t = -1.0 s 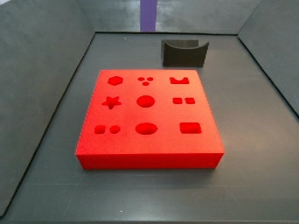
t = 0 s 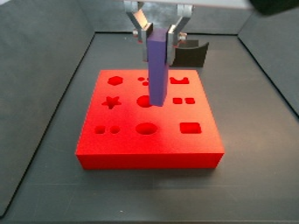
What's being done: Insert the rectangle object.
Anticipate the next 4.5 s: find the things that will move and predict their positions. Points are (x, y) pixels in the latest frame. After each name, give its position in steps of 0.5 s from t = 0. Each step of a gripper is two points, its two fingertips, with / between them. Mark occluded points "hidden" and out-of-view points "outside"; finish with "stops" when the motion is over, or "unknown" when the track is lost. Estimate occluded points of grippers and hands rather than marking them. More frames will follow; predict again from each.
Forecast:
purple rectangular peg: (158, 67) (161, 79) (170, 89) (173, 95) (180, 96) (191, 94) (197, 98) (198, 101) (199, 100) (195, 103)
robot gripper: (147, 61)/(170, 64) (150, 70)/(170, 77) (163, 81)/(177, 91) (168, 87)/(179, 98) (177, 88)/(186, 99) (189, 85)/(196, 96) (196, 88)/(202, 100) (197, 92)/(203, 103) (199, 92)/(204, 103) (194, 94)/(199, 105)

